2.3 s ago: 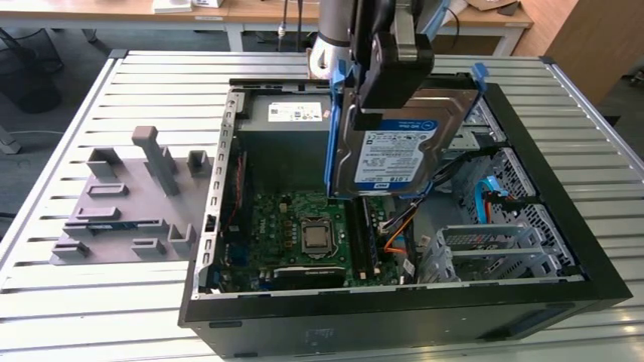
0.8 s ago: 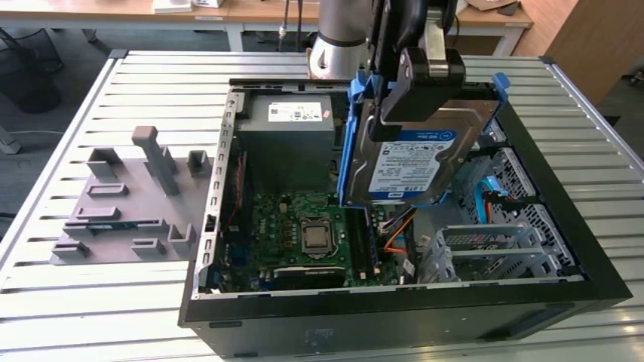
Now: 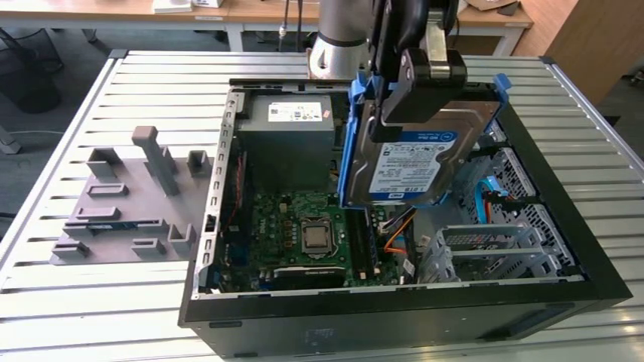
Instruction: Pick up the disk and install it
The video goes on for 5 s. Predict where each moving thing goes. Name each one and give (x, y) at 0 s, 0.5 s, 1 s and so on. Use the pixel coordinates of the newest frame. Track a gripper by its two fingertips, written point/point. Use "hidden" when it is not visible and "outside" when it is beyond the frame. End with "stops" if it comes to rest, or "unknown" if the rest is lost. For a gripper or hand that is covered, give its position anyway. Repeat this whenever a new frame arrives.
hard disk in blue caddy: (415, 151) (418, 157) (421, 164) (428, 170) (436, 174) (448, 176) (459, 177) (468, 178) (476, 179) (483, 180) (489, 180)
black Robotiq gripper: (384, 138)/(382, 126) (386, 145)/(384, 133) (388, 153)/(386, 141) (396, 160)/(393, 148) (406, 165)/(403, 153) (420, 167)/(416, 155) (433, 169)/(429, 157) (444, 170)/(440, 158) (454, 171)/(449, 159) (462, 172)/(457, 160) (470, 173)/(465, 161)

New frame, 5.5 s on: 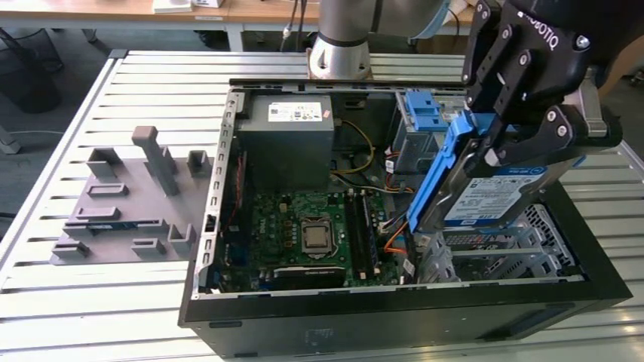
hard disk in blue caddy: (496, 181) (497, 181) (501, 181) (506, 182) (510, 183) (513, 184) (515, 185) (517, 186) (519, 186) stops
black Robotiq gripper: (478, 174)/(473, 162) (479, 174)/(474, 162) (483, 174)/(478, 162) (489, 175)/(484, 163) (493, 176)/(488, 164) (497, 177)/(492, 165) (499, 178)/(494, 166) (502, 179)/(497, 167) (504, 179)/(499, 167) (505, 180)/(500, 168) (509, 182)/(504, 169)

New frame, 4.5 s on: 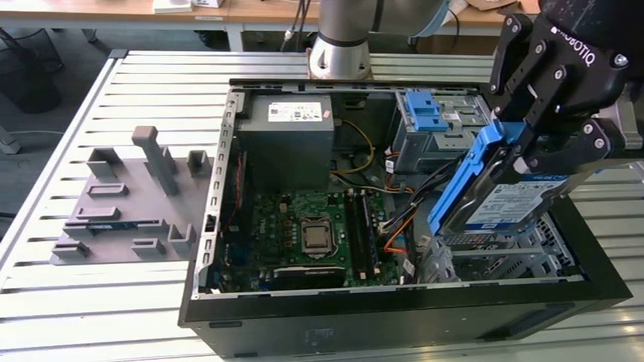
hard disk in blue caddy: (520, 187) (523, 188) (527, 189) (529, 192) (532, 194) (534, 196) (534, 197) (534, 199) stops
black Robotiq gripper: (505, 180)/(500, 168) (509, 182)/(504, 169) (514, 183)/(509, 171) (518, 186)/(513, 174) (521, 188)/(516, 176) (525, 190)/(520, 178) (525, 192)/(520, 180) (525, 193)/(520, 181) stops

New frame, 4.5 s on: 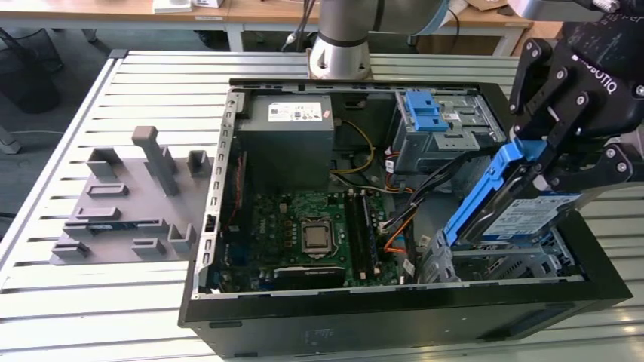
hard disk in blue caddy: (531, 201) (530, 202) (529, 203) (528, 204) (527, 205) (526, 207) (524, 208) (523, 209) (522, 211) stops
black Robotiq gripper: (523, 196)/(518, 184) (522, 197)/(517, 185) (521, 198)/(516, 186) (520, 199)/(515, 187) (519, 200)/(514, 188) (518, 202)/(513, 189) (516, 203)/(511, 191) (514, 205)/(509, 193) (513, 207)/(508, 195) stops

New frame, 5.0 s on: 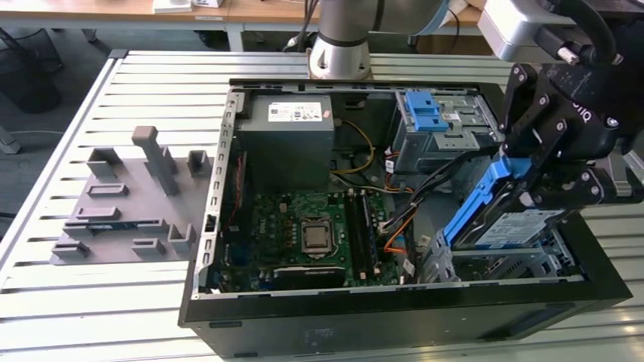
hard disk in blue caddy: (519, 213) (518, 215) (516, 216) (515, 218) (514, 219) (513, 220) (511, 221) (510, 223) (508, 224) stops
black Robotiq gripper: (510, 209)/(505, 198) (509, 211)/(504, 200) (507, 212)/(502, 201) (506, 214)/(501, 203) (504, 216)/(499, 205) (503, 217)/(498, 206) (501, 219)/(496, 208) (500, 221)/(495, 210) (498, 222)/(493, 211) stops

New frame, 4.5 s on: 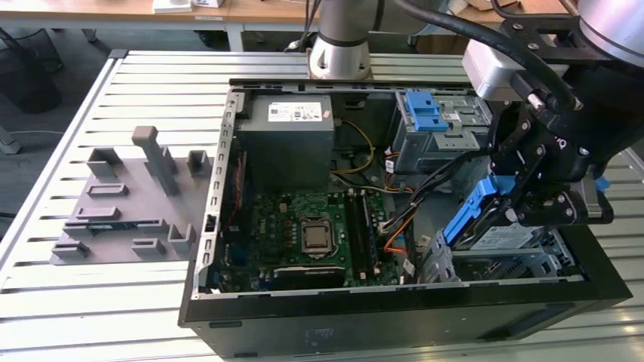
hard disk in blue caddy: (507, 225) (506, 226) (505, 227) (504, 229) (503, 230) (502, 231) (501, 232) stops
black Robotiq gripper: (497, 223)/(492, 212) (496, 225)/(491, 214) (495, 226)/(490, 215) (494, 227)/(490, 216) (493, 229)/(489, 218) (491, 230)/(487, 219) (490, 231)/(486, 220) (489, 233)/(485, 221) stops

